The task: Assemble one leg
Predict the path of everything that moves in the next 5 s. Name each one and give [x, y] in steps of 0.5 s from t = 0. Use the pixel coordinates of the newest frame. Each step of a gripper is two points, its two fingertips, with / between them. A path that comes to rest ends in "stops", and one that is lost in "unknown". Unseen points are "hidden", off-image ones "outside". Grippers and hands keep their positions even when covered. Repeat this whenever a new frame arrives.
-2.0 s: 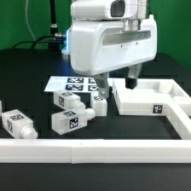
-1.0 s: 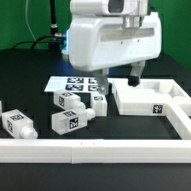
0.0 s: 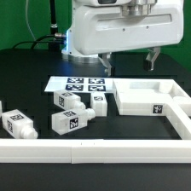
white square tabletop: [152, 96] [152, 96] [152, 96] [152, 96] [152, 96] [152, 96] [155, 96] [156, 95] [146, 95] [137, 95] [117, 96]
white table leg with tags: [99, 103] [99, 103] [99, 103] [99, 103] [99, 103] [99, 103] [99, 103] [99, 103] [99, 103] [94, 103] [72, 104]
white table leg with tags: [68, 101] [68, 101] [68, 101] [68, 101] [68, 101] [68, 101] [68, 101] [68, 101] [68, 101] [67, 101] [59, 101]
gripper: [113, 76]/[144, 71] [117, 69]/[147, 65] [119, 73]/[148, 71] [115, 79]/[143, 77] [110, 86]/[136, 84] [110, 94]/[136, 91] [118, 93]/[128, 92] [120, 93]/[122, 92] [108, 91]/[110, 91] [103, 91]/[105, 91] [83, 89]/[85, 89]

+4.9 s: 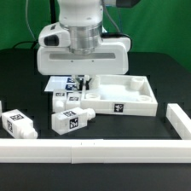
white square tabletop: [118, 95] [119, 101] [131, 106] [131, 109] [132, 113] [137, 116] [138, 121] [140, 124] stops
white table leg with tags: [74, 103] [66, 107] [64, 110] stops
white table leg with tags: [60, 101] [55, 101] stops
white table leg with tags: [72, 120] [73, 121] [75, 124] [74, 127] [72, 129] [71, 130] [70, 130] stops
gripper: [86, 89]/[88, 89] [80, 96]/[82, 96] [91, 98]/[94, 98] [89, 102]/[91, 102] [88, 108]/[90, 107] [91, 108]/[94, 108] [90, 116]/[93, 116] [92, 118]/[95, 118] [93, 121]/[96, 121] [83, 121]/[106, 120] [68, 102]/[103, 100]

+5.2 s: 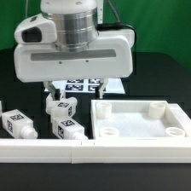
white table leg with tags: [64, 110] [64, 110] [64, 110] [65, 106] [67, 102] [75, 94] [104, 74] [121, 73] [142, 69] [141, 73] [143, 82]
gripper: [58, 99]/[92, 97] [52, 104]/[85, 102] [47, 106]/[80, 105] [48, 112]/[80, 112] [57, 112]/[71, 112] [61, 96]/[76, 95] [106, 76]/[120, 75] [117, 72]/[131, 72] [137, 69]/[150, 69] [135, 73]/[148, 73] [139, 87]/[151, 87]

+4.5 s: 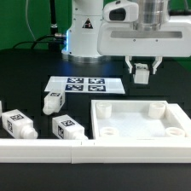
white table leg with tags: [141, 73] [143, 82] [144, 87] [144, 87] [144, 87] [144, 87] [144, 87] [144, 87] [144, 87] [145, 87] [145, 80]
gripper: [135, 73]/[148, 73] [139, 87]/[151, 87] [137, 87]/[153, 88] [128, 87]/[154, 87] [126, 86]/[153, 87] [142, 79]/[170, 79] [135, 82]/[161, 82] [132, 84]/[159, 85] [134, 88]/[159, 89] [139, 88]/[154, 89] [141, 87]/[152, 88]

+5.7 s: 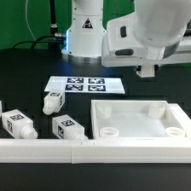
white table leg with tags: [146, 67] [153, 69] [160, 71] [167, 73] [171, 84] [174, 96] [177, 105] [179, 111] [178, 113] stops
gripper: [141, 69]/[154, 68] [149, 52]/[164, 50] [154, 54]/[170, 53] [160, 58]/[177, 57] [172, 72]/[188, 70] [169, 82]/[186, 81] [171, 89]/[188, 87] [171, 98]/[188, 96] [171, 98]/[188, 97] [161, 99]/outside [160, 99]/outside

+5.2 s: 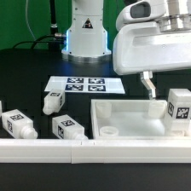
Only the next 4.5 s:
white table leg with tags: [179, 113] [179, 113] [175, 112] [172, 112] [175, 113] [175, 113] [177, 113] [178, 113] [178, 113] [180, 113]
gripper: [161, 98]/outside [155, 102]/outside [160, 101]/[184, 98] [164, 101]/[181, 98] [168, 100]/[185, 102] [169, 99]/[184, 103] [176, 98]/[185, 104] [169, 99]/outside [161, 103]/outside [171, 104]/outside

